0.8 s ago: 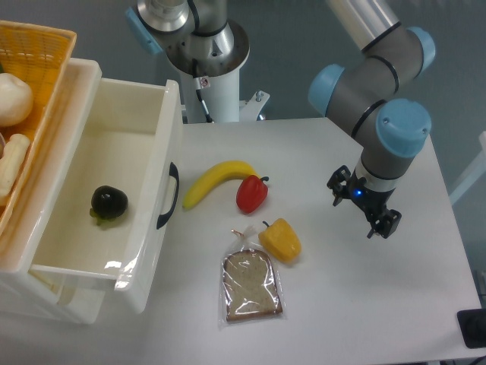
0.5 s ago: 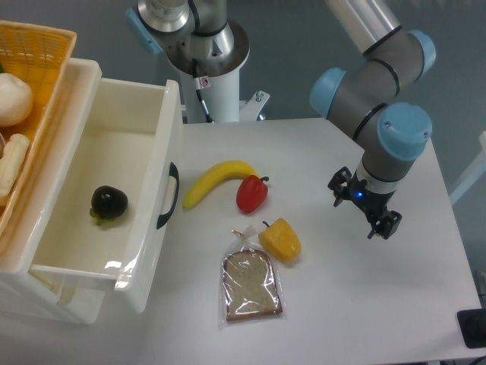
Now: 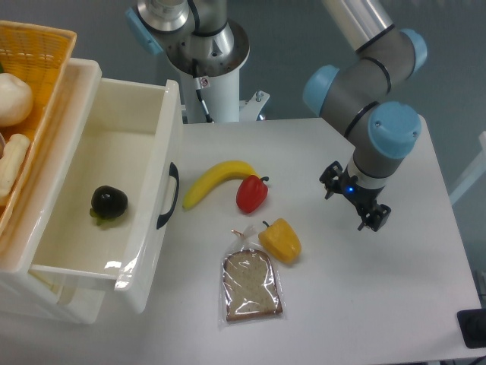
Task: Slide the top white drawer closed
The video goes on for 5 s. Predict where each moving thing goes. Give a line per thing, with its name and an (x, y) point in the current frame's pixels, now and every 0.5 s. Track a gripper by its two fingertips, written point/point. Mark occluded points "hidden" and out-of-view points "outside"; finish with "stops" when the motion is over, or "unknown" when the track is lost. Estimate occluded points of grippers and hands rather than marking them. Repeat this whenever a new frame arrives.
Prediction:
white drawer with black handle: (109, 190) (109, 190) (109, 190) (109, 190) (109, 190) (103, 189) (92, 188) (72, 186) (54, 184) (46, 183) (46, 183)
dark round mangosteen: (109, 204) (109, 204) (109, 204) (109, 204) (109, 204) (104, 203) (93, 201) (72, 199) (59, 198) hidden hidden
gripper: (360, 225)/(330, 197) (336, 224)/(301, 201) (272, 221)/(265, 217) (211, 217)/(211, 217) (187, 209)/(187, 209) (176, 205)/(176, 205) (161, 201)/(161, 201) (142, 200)/(142, 200) (117, 196)/(117, 196) (110, 197)/(110, 197) (155, 212)/(128, 192)

